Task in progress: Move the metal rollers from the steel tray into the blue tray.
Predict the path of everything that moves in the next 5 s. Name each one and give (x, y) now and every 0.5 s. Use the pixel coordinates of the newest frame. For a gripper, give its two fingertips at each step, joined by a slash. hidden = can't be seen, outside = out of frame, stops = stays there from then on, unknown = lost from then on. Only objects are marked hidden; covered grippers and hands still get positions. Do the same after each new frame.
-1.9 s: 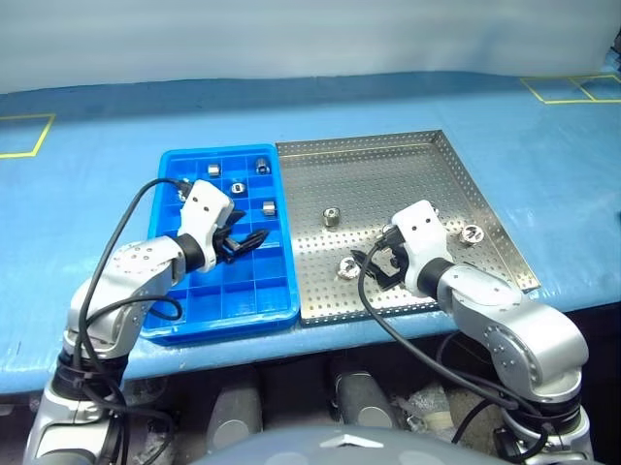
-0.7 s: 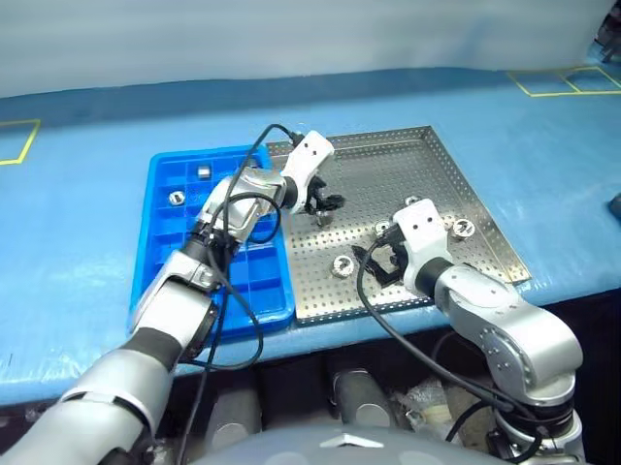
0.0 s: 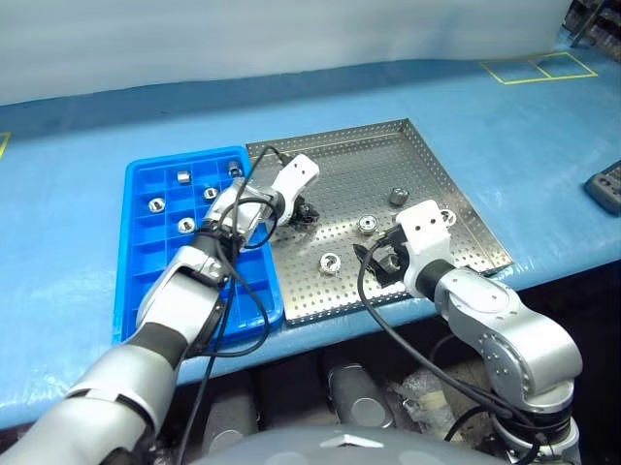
metal roller: (308, 222) (218, 190) (195, 228) hidden (147, 261) (142, 265) (143, 264) (149, 259) (160, 254) stops
metal roller: (330, 264) (338, 264) (350, 269) (352, 269) (329, 265) (319, 262) (328, 267) (331, 267) (343, 266) (340, 268) (315, 206)
metal roller: (367, 225) hidden (397, 234) hidden (360, 224) (355, 222) (356, 222) (363, 224) (372, 227) stops
metal roller: (398, 197) (413, 202) (429, 208) (432, 209) (399, 198) (385, 193) (385, 193) (394, 196) (404, 199) stops
metal roller: (445, 219) (456, 226) (474, 236) (477, 238) (444, 220) (429, 213) (431, 213) (440, 216) hidden hidden (446, 220)
left gripper: (303, 205)/(318, 216) (218, 184)/(234, 188) (193, 222)/(209, 226) (236, 179)/(268, 188) (318, 212)/(339, 241) (316, 246)/(324, 283) (312, 256)/(324, 275) (310, 248)/(318, 280) (324, 250)/(343, 277) (331, 259)/(345, 277) (309, 200)/(323, 214)
right gripper: (353, 244)/(386, 230) (313, 222)/(347, 208) (290, 231)/(326, 205) (326, 232)/(367, 209) (374, 248)/(411, 245) (373, 247)/(409, 249) (367, 244)/(402, 246) (363, 241)/(400, 241) (359, 238)/(396, 238) (365, 238)/(400, 237) (350, 235)/(387, 230)

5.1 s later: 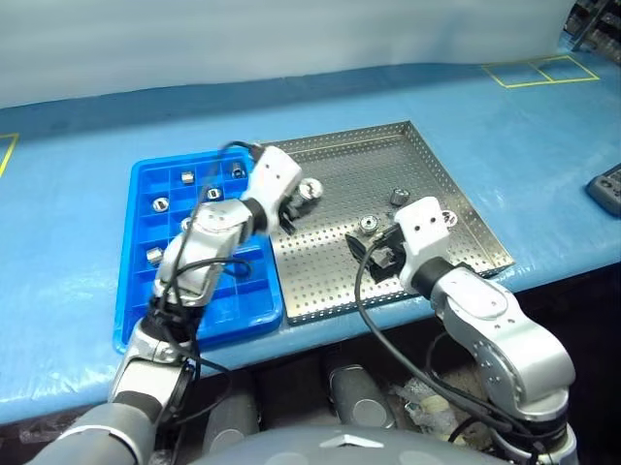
metal roller: (156, 256) hidden hidden (180, 242) (155, 257) (128, 276) (122, 280) (133, 272) hidden (217, 229) (204, 234)
metal roller: (309, 191) (219, 230) (226, 260) hidden (189, 283) (167, 297) (163, 299) (172, 293) (215, 270) (239, 260) (232, 263)
metal roller: (369, 225) (403, 236) (409, 239) (396, 234) (369, 225) hidden (339, 221) (314, 191) (226, 217) (198, 270) (183, 291)
metal roller: (390, 261) hidden hidden (414, 268) (391, 262) (368, 256) (363, 255) (376, 259) hidden hidden hidden
metal roller: (400, 197) (439, 212) (446, 216) (431, 209) (398, 196) (369, 189) (363, 188) (375, 191) (432, 211) (462, 226) (453, 222)
metal roller: (446, 220) (484, 242) (493, 248) (478, 238) (444, 219) (414, 207) (408, 204) (419, 209) (479, 240) (508, 261) hidden
left gripper: (303, 185)/(317, 199) (214, 224)/(231, 235) (219, 253)/(237, 263) (286, 214)/(313, 237) (358, 209)/(378, 231) (350, 204)/(369, 222) (340, 212)/(356, 228) (310, 186)/(328, 198) (218, 211)/(241, 225) (190, 263)/(214, 274) (221, 258)/(249, 275)
right gripper: (345, 234)/(383, 228) (276, 244)/(306, 208) (267, 257)/(295, 220) (341, 239)/(375, 229) (384, 243)/(422, 244) (387, 243)/(426, 246) (385, 240)/(424, 243) (363, 234)/(401, 232) (289, 241)/(321, 210) (255, 259)/(278, 219) (294, 258)/(320, 230)

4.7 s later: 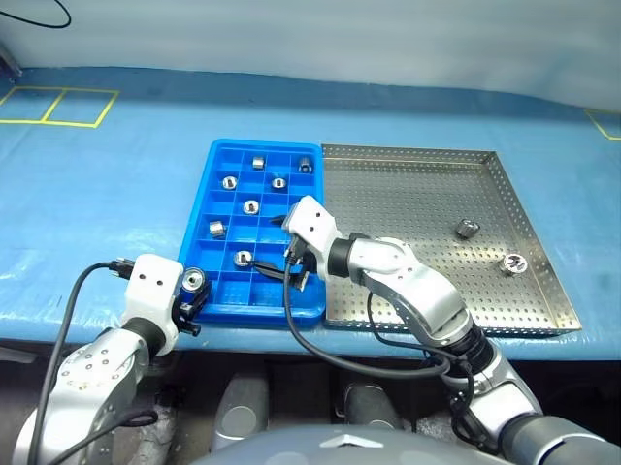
metal roller: (217, 229) (195, 238) (172, 247) (166, 251) (167, 250) (196, 238) (216, 229) (215, 230) hidden hidden (190, 240)
metal roller: (244, 259) (225, 266) (206, 274) (200, 278) hidden (239, 264) (241, 263) (240, 263) hidden hidden hidden
metal roller: (193, 281) (177, 297) (160, 313) (157, 319) hidden (195, 296) (197, 295) hidden hidden hidden hidden
metal roller: hidden hidden (408, 269) (404, 270) (378, 244) (303, 216) (273, 220) (272, 232) (259, 236) (246, 239) (245, 239)
metal roller: (468, 229) (443, 217) (419, 205) (411, 203) (412, 203) (445, 219) (469, 230) (468, 230) hidden hidden hidden
metal roller: (513, 264) hidden hidden (458, 228) (458, 228) (492, 250) (516, 267) (515, 265) (505, 257) (491, 247) (487, 245)
left gripper: (185, 273)/(211, 284) (245, 248)/(275, 270) (305, 222)/(340, 256) (317, 239)/(346, 279) (284, 221)/(319, 251) (197, 221)/(245, 234) (170, 230)/(223, 239) (201, 218)/(251, 231) (227, 209)/(273, 225) (246, 207)/(290, 227) (240, 216)/(283, 233)
right gripper: (248, 263)/(271, 221) (324, 256)/(353, 237) (399, 249)/(436, 253) (392, 267)/(421, 264) (366, 245)/(387, 234) (290, 219)/(307, 204) (260, 225)/(277, 209) (314, 196)/(338, 179) (373, 184)/(407, 172) (420, 205)/(462, 201) (392, 209)/(416, 202)

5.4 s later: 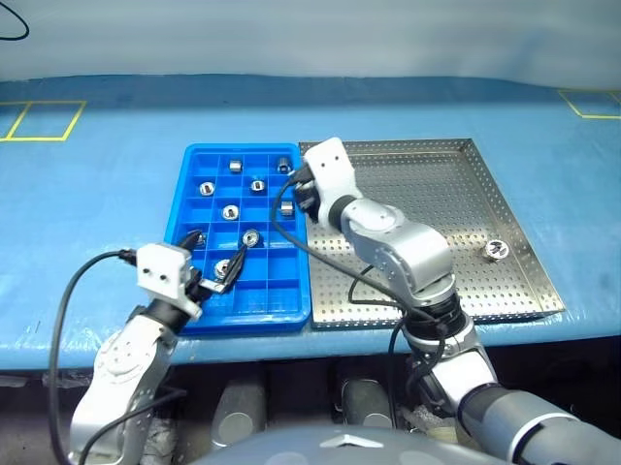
metal roller: (197, 238) (201, 235) (197, 238) (176, 248) (167, 253) (175, 249) (177, 248) stops
metal roller: (251, 237) (255, 237) (251, 238) (236, 243) hidden hidden hidden hidden hidden hidden (238, 244)
metal roller: (307, 199) (289, 242) (284, 265) (264, 269) (256, 268) (261, 266) stops
metal roller: (495, 251) (498, 254) (493, 252) (474, 238) hidden (468, 235) (475, 231) (481, 229) (485, 230) stops
left gripper: (201, 232)/(246, 244) (195, 241)/(241, 257) (223, 229)/(266, 251) (261, 218)/(298, 243) stops
right gripper: (295, 197)/(310, 186) (273, 241)/(293, 227) (294, 248)/(326, 235) (418, 192)/(473, 198) (437, 216)/(483, 233) (442, 216)/(476, 237) (452, 218)/(474, 235) (460, 217)/(479, 234) (467, 217)/(487, 235) (475, 217)/(496, 237) (477, 220)/(498, 235)

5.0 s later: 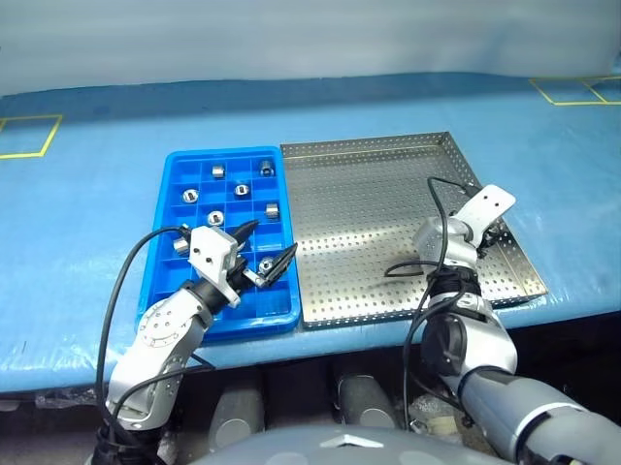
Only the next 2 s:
metal roller: (180, 246) (188, 242) (198, 238) (204, 235) (203, 235)
metal roller: (238, 244) (243, 241) (251, 238) stops
metal roller: (266, 264) (272, 264) (278, 264) hidden (283, 263)
metal roller: (487, 232) (377, 231) (270, 240) (254, 288) (257, 301)
left gripper: (258, 221)/(297, 243) (216, 242)/(258, 264) (175, 266)/(221, 288) (185, 265)/(231, 289) (211, 228)/(254, 260)
right gripper: (477, 220)/(498, 235) (370, 230)/(385, 229) (265, 251)/(276, 231) (250, 295)/(264, 272) (254, 294)/(283, 259)

